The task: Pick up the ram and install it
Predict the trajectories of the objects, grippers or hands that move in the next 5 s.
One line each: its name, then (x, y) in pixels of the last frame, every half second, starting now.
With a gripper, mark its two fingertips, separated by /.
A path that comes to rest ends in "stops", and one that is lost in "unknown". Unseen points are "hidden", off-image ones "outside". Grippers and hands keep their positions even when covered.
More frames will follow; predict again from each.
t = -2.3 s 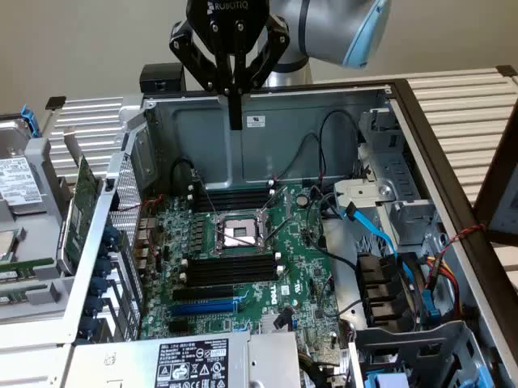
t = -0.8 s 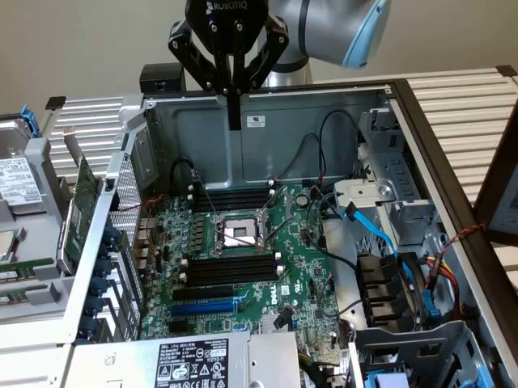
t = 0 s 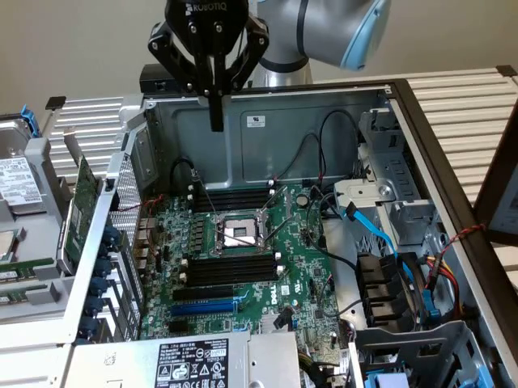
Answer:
black Robotiq gripper: (215, 131)/(220, 131) (194, 132)/(200, 132) (174, 134)/(180, 134) (154, 135)/(160, 135) (134, 137)/(141, 137) (114, 139)/(121, 138) (95, 141)/(101, 140) (75, 143)/(81, 142) (56, 144)/(62, 143) (36, 146)/(43, 145) (21, 149)/(26, 148)

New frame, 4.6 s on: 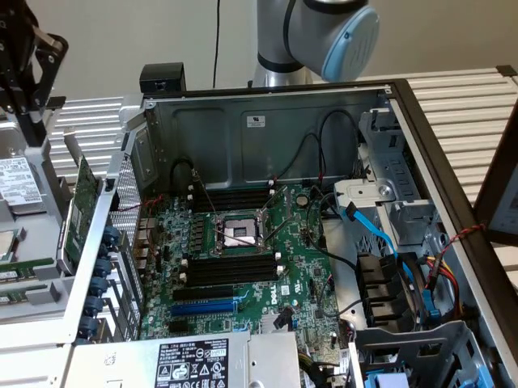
black Robotiq gripper: (32, 146)/(39, 145) (18, 149)/(23, 148) (3, 152)/(7, 151) outside outside outside outside outside outside outside outside

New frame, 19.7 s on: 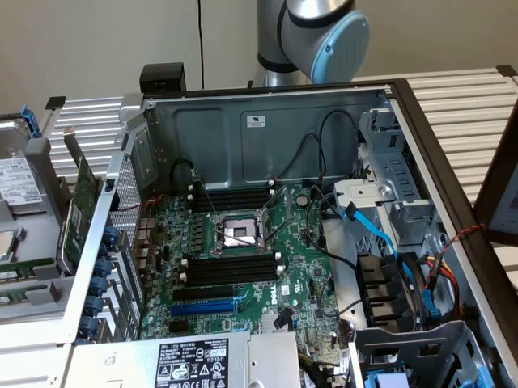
black Robotiq gripper: outside outside outside outside outside outside (0, 270)/(2, 251) (0, 278)/(5, 259) (0, 285)/(8, 266) (2, 291)/(11, 271) (5, 296)/(13, 275)

